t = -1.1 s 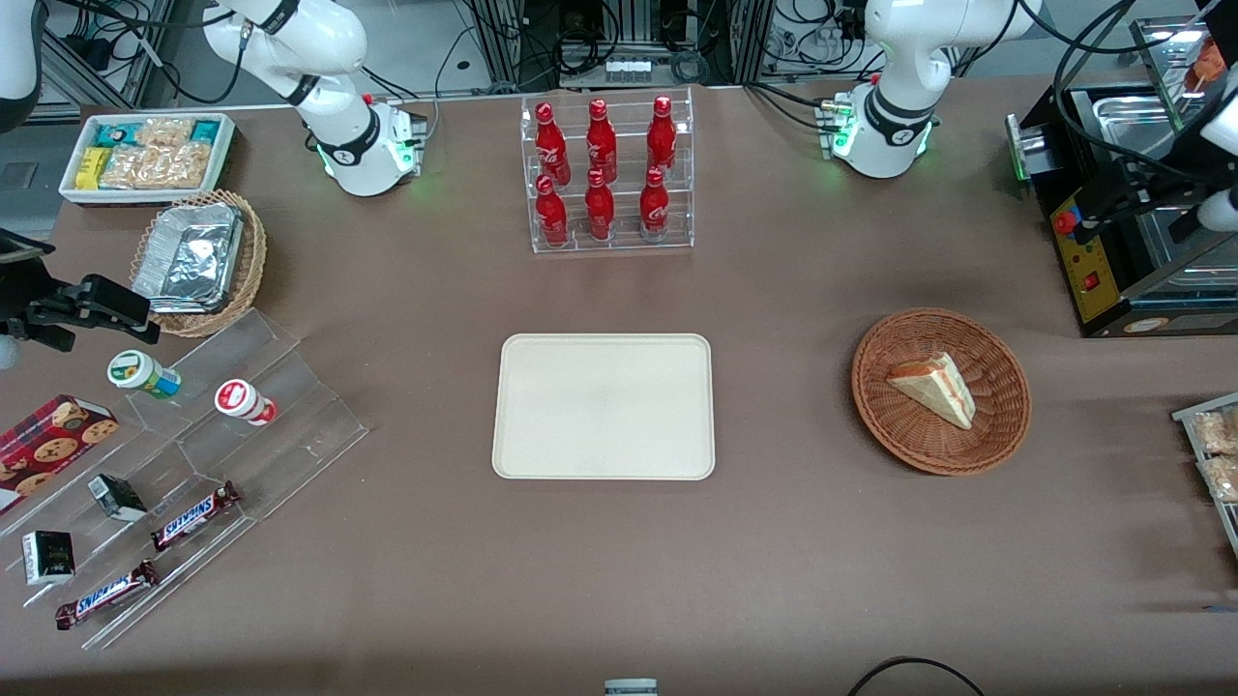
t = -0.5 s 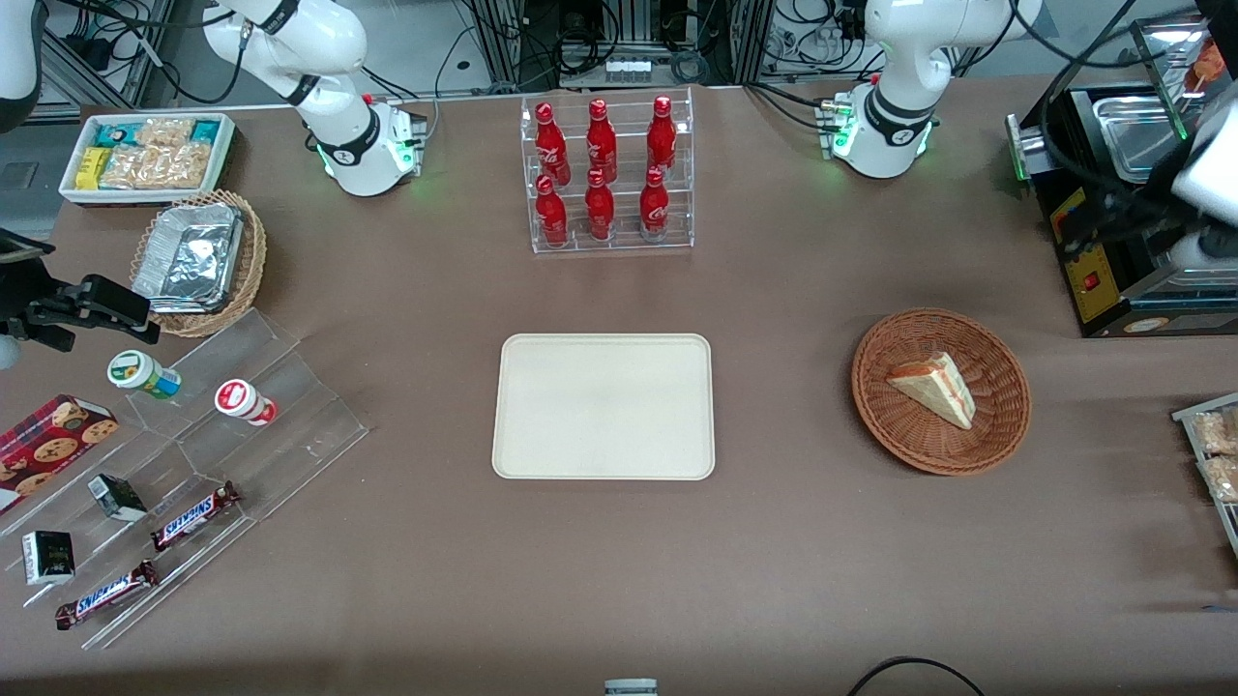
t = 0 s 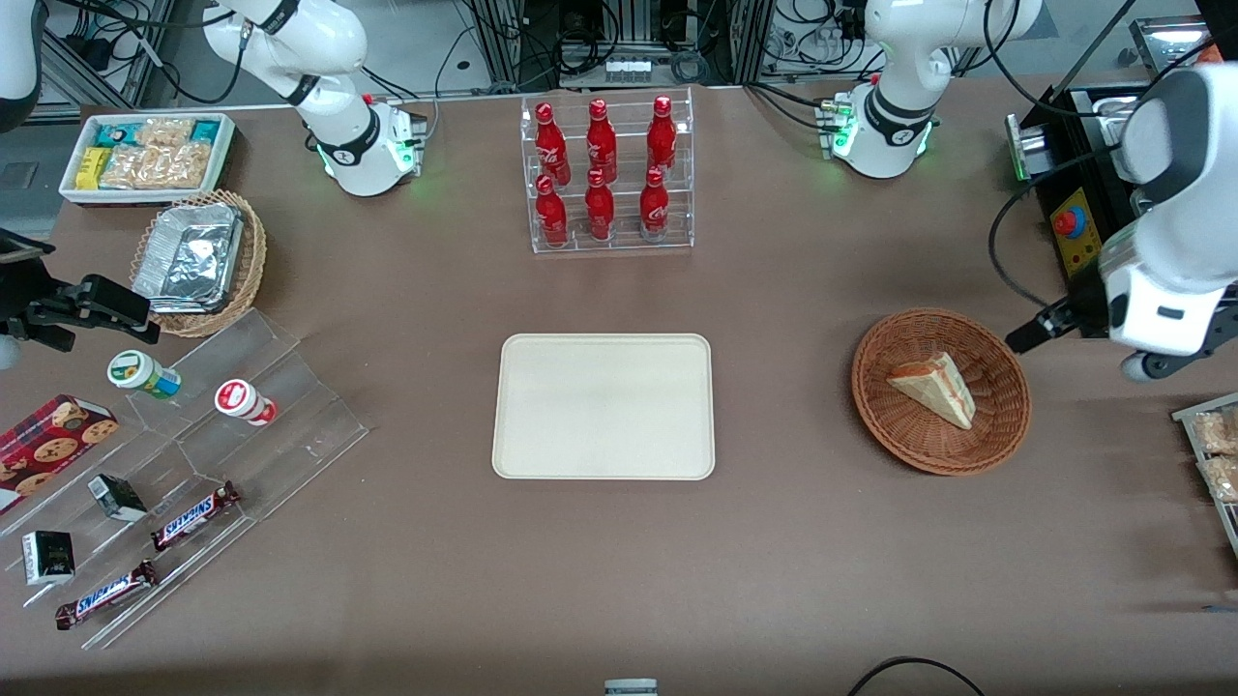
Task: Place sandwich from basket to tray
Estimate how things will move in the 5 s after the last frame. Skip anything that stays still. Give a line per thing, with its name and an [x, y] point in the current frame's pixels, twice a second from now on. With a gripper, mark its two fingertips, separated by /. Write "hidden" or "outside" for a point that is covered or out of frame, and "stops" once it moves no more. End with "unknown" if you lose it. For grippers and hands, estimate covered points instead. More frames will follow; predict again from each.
triangular sandwich: [936, 389] [936, 389] [936, 389] [936, 389] [936, 389] [936, 382] [936, 374] [874, 340] [764, 335] [676, 376] [657, 401]
gripper: [1013, 345]/[1067, 312] [972, 376]/[1003, 334] [947, 381]/[973, 341] [937, 388]/[958, 349] [932, 393]/[952, 353] [931, 385]/[940, 368] [931, 362]/[937, 354] [873, 314]/[882, 309] [755, 294]/[765, 292] [664, 345]/[673, 345] [657, 374]/[665, 373]

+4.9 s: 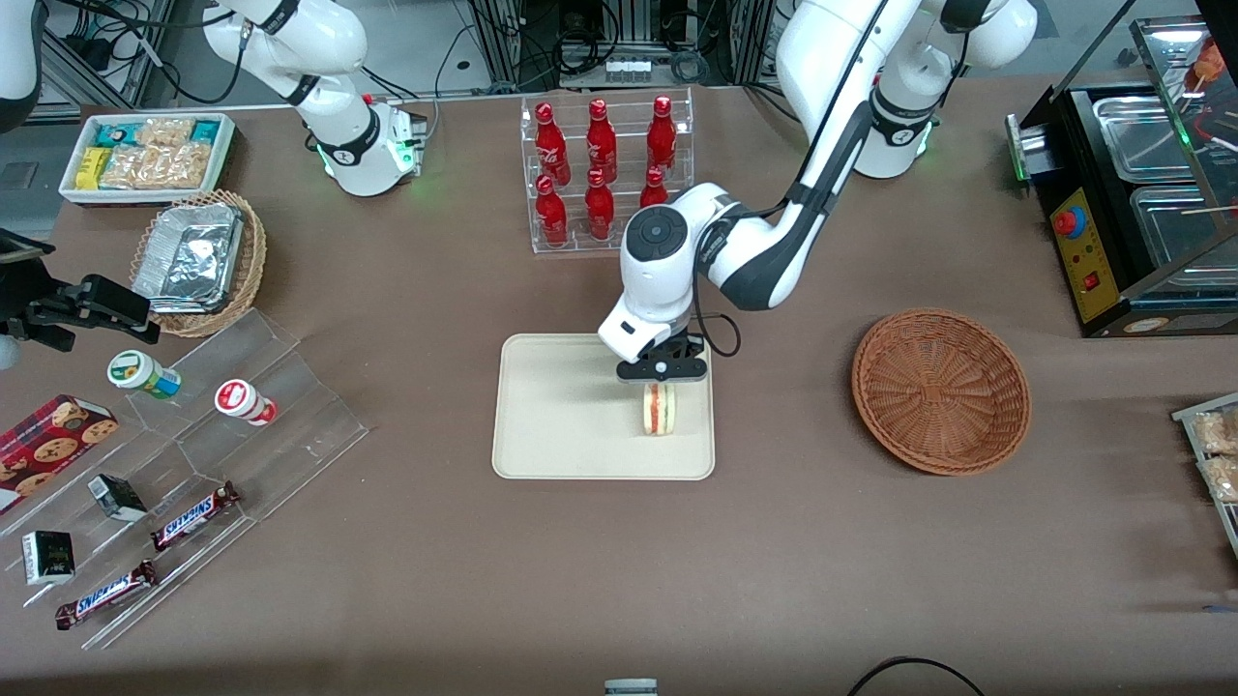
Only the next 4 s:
gripper: [656, 370]/[665, 370] [653, 381]/[661, 381] [640, 383]/[672, 382] [633, 357]/[694, 352] [710, 303]/[782, 294] [859, 265]/[939, 258] [996, 261]/[1077, 256] [1089, 248]/[1169, 240] [1088, 245]/[1168, 235]

